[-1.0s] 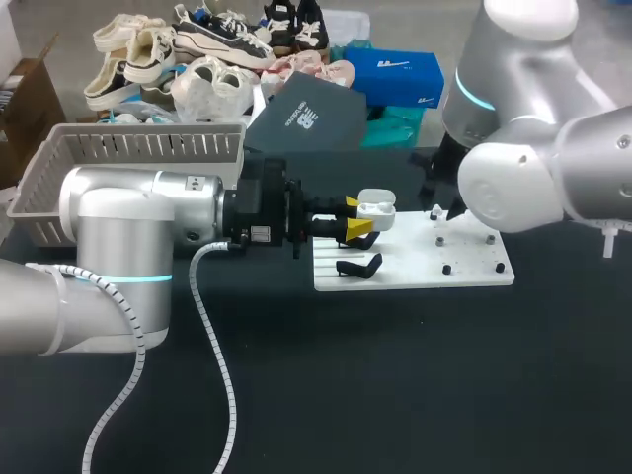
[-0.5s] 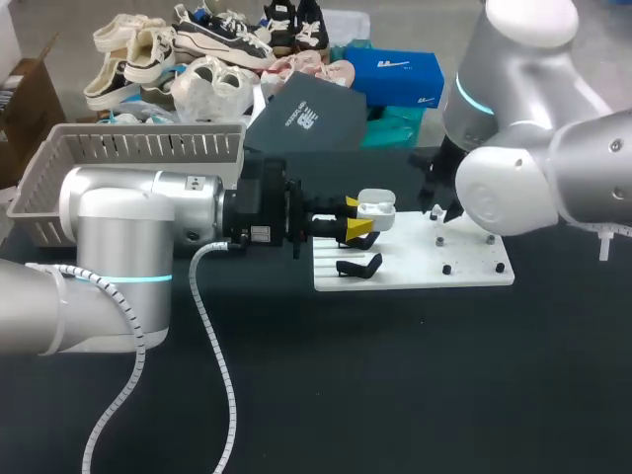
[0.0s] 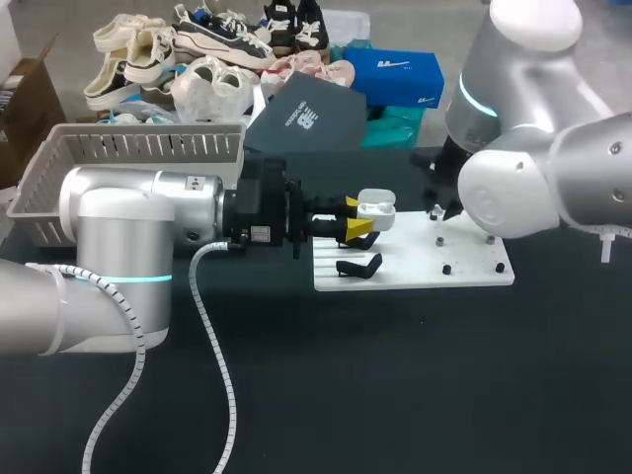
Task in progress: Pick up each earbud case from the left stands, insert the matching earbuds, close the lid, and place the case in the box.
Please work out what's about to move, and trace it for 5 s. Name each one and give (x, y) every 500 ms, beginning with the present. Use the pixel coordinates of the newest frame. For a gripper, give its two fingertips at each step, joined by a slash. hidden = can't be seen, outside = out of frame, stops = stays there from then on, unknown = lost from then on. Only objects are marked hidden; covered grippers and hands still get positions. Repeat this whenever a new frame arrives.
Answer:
white earbud: (438, 213) (438, 209) (447, 195) (452, 161) (430, 149) (405, 160) (386, 174) (368, 183) (368, 200) stops
robot's right gripper: (432, 211)/(446, 217) (433, 213)/(442, 217) (440, 200)/(448, 203) (458, 161)/(467, 165) (431, 143)/(442, 143) (400, 163)/(411, 161) (388, 173)/(398, 172) (373, 180)/(382, 177) (365, 199)/(374, 195) (366, 195)/(376, 192) (370, 198)/(379, 195)

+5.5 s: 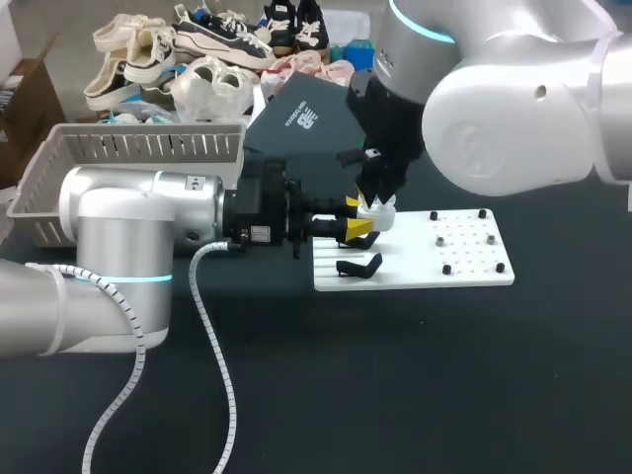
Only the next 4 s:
white earbud case: (376, 210) (376, 210) (376, 210) (376, 210) (376, 210) (376, 210) (376, 213) (339, 196) (290, 171)
robot's left gripper: (370, 213)/(371, 225) (370, 213)/(371, 225) (371, 213)/(372, 225) (370, 213)/(371, 225) (370, 213)/(371, 225) (370, 213)/(371, 225) (370, 213)/(372, 226) (359, 199)/(361, 210) (264, 171)/(268, 181)
robot's right gripper: (371, 202)/(380, 199) (370, 202)/(379, 200) (371, 207)/(381, 204) (360, 200)/(387, 192) (377, 177)/(440, 175) (385, 180)/(446, 178) (390, 196)/(452, 191) (398, 188)/(462, 183) (414, 197)/(478, 191)

